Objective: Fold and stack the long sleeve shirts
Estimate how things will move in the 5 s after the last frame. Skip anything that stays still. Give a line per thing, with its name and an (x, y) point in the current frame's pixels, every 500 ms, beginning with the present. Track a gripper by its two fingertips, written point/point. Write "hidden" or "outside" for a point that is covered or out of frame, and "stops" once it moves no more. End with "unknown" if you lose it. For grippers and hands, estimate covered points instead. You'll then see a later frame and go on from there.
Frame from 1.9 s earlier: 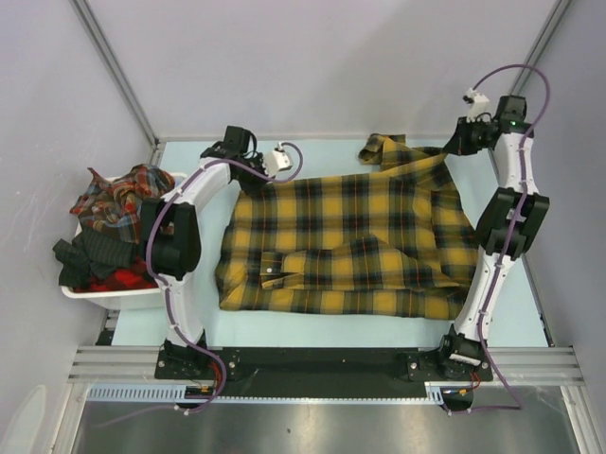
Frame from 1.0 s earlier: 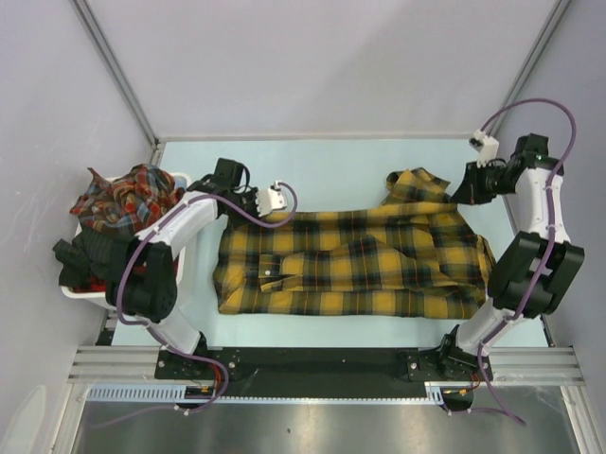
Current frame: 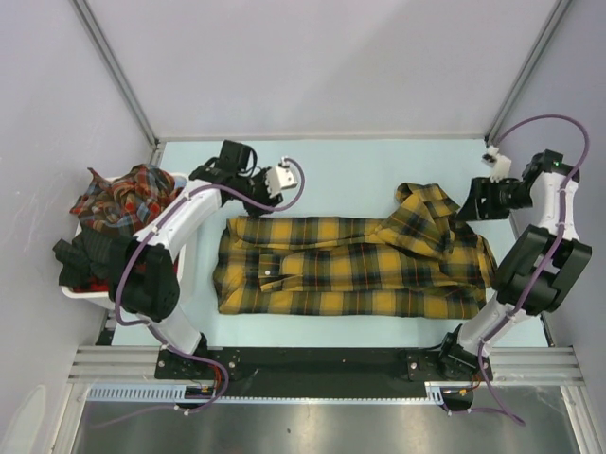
robot's left gripper: (269, 199)/(273, 212) (284, 192)/(291, 209) (281, 185)/(290, 204) (296, 157)/(309, 183) (357, 186)/(365, 222) (379, 198)/(384, 229) (383, 202)/(383, 226) (388, 208)/(384, 226) (393, 211)/(393, 211) (383, 225)/(383, 225) (357, 263)/(357, 263)
robot's right gripper: (455, 219)/(469, 219) (439, 188)/(459, 191) (430, 193)/(430, 193) (436, 147)/(436, 147) (408, 175)/(408, 175) (405, 177)/(405, 177) (408, 177)/(408, 177) (405, 182)/(405, 182) (402, 194)/(406, 194) (456, 184)/(476, 185) (459, 212)/(472, 215)

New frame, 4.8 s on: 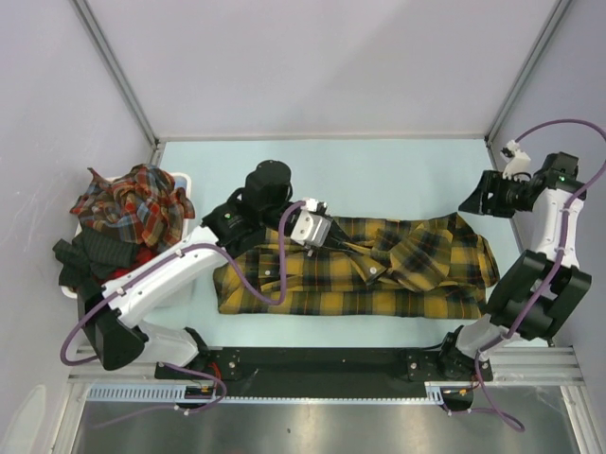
robot's left gripper: (364, 255)/(364, 255) (338, 279)/(338, 279) (332, 284)/(332, 284) (324, 281)/(324, 281) (326, 275)/(326, 275) (321, 239)/(321, 239) (275, 211)/(275, 211) (256, 239)/(260, 239) (263, 210)/(283, 227) (293, 210)/(300, 231) (281, 210)/(288, 230)
robot's right gripper: (460, 208)/(475, 210) (455, 217)/(468, 224) (456, 216)/(456, 216) (467, 225)/(467, 225) (466, 210)/(476, 214) (426, 242)/(435, 243) (432, 234)/(443, 233) (430, 230)/(441, 228) (467, 224)/(480, 225) (479, 222)/(494, 224) (442, 230)/(455, 224)

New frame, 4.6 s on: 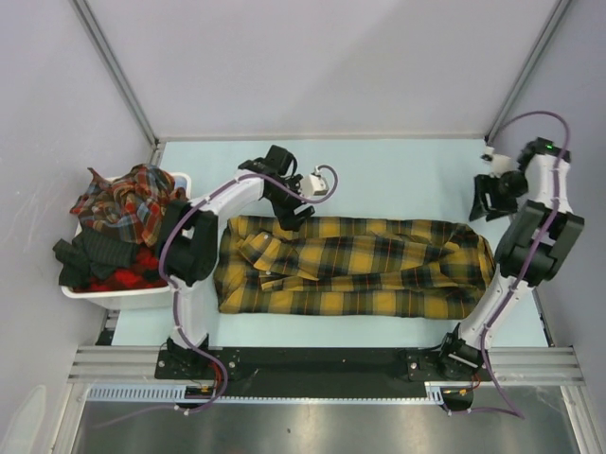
yellow and black plaid shirt: (352, 267) (351, 265) (350, 262) (349, 260) (350, 260) (350, 260) (350, 260) (349, 258) (348, 255) (345, 253) (341, 248)
robot's left gripper: (292, 209)/(298, 230) (280, 212)/(287, 230) (278, 216)/(278, 216) (277, 207)/(281, 213) (283, 237)/(286, 243) (268, 232)/(273, 238) (268, 224)/(276, 233) (267, 228)/(273, 235) (261, 225)/(270, 234) (261, 207)/(269, 218) (248, 245)/(248, 245)
robot's right gripper: (469, 219)/(485, 220) (445, 230)/(454, 225) (443, 213)/(450, 210) (451, 205)/(460, 202) (400, 229)/(404, 227) (440, 213)/(452, 211) (439, 262)/(449, 260) (434, 256)/(434, 256) (443, 250)/(453, 248) (440, 255)/(447, 254) (418, 201)/(422, 199)

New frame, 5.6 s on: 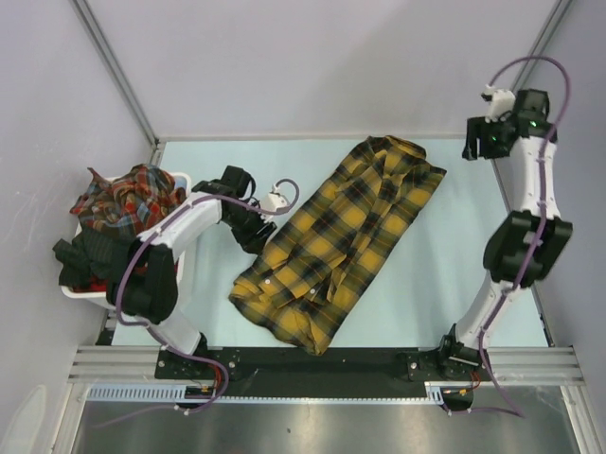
yellow and black plaid shirt: (337, 241) (337, 241) (348, 239) (363, 238) (361, 245) (355, 246) (354, 246) (354, 246) (354, 246) (354, 245) (353, 239)
robot's left gripper: (256, 242)/(262, 254) (263, 246)/(268, 260) (260, 251)/(265, 264) (278, 269)/(284, 281) (293, 298)/(293, 298) (293, 297)/(297, 308) (310, 241)/(310, 275) (304, 293)/(291, 324) (307, 313)/(288, 341) (317, 314)/(302, 336) (310, 322)/(310, 322)
robot's right gripper: (460, 157)/(481, 154) (399, 238)/(409, 244) (399, 235)/(399, 235) (419, 230)/(419, 230) (411, 226)/(411, 226) (392, 212)/(404, 214) (409, 177)/(426, 157) (416, 320)/(409, 294) (412, 344)/(396, 318) (407, 340)/(396, 324) (392, 310)/(392, 310)

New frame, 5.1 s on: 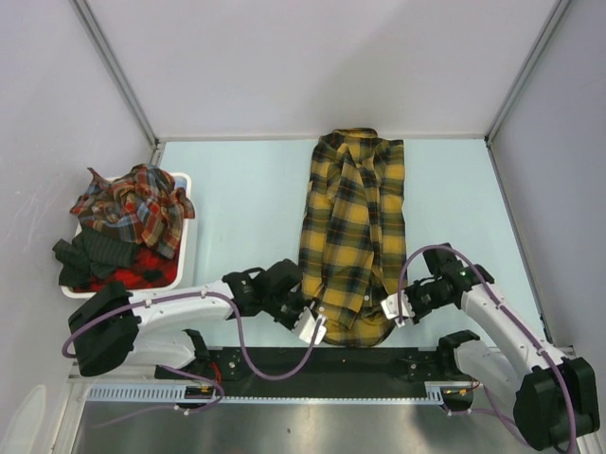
yellow and black plaid shirt: (353, 238) (355, 206) (355, 195) stops
robot's left gripper: (310, 319)/(310, 319) (324, 239)/(324, 239) (325, 198)/(325, 198) (327, 194)/(327, 194) (319, 176)/(323, 191) (300, 177)/(312, 190) (323, 206)/(335, 210) (306, 208)/(320, 212) (301, 211)/(315, 215) (302, 207)/(316, 211) (309, 205)/(316, 208)
robot's right gripper: (392, 308)/(392, 308) (389, 234)/(389, 234) (389, 198)/(389, 198) (391, 198)/(391, 198) (399, 197)/(409, 181) (381, 201)/(384, 201) (376, 210)/(380, 213) (386, 206)/(396, 210) (392, 208)/(403, 213) (388, 191)/(396, 193) (398, 194)/(398, 194)

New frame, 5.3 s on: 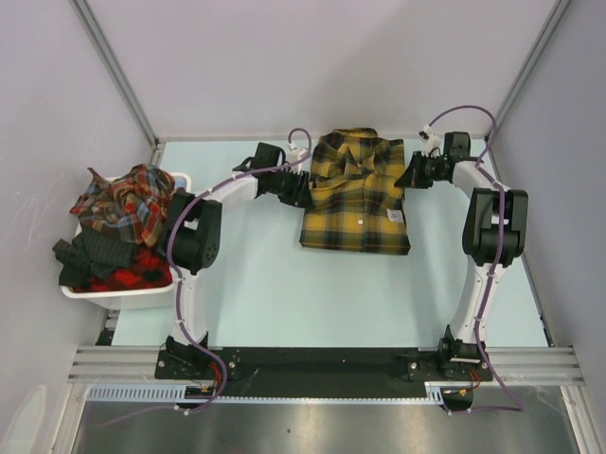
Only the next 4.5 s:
robot's left gripper: (308, 204)/(315, 207) (316, 212)/(328, 215) (322, 240)/(332, 232) (335, 238)/(343, 236) (327, 245)/(336, 240) (342, 215)/(352, 210) (333, 208)/(342, 203) (312, 197)/(327, 204) (324, 248)/(323, 273) (327, 252)/(327, 252)
robot's right gripper: (396, 185)/(396, 185) (381, 182)/(396, 185) (366, 233)/(371, 242) (359, 229)/(364, 234) (375, 236)/(378, 242) (362, 209)/(364, 214) (368, 195)/(370, 199) (374, 196)/(377, 200) (341, 193)/(345, 194) (343, 210)/(346, 212)

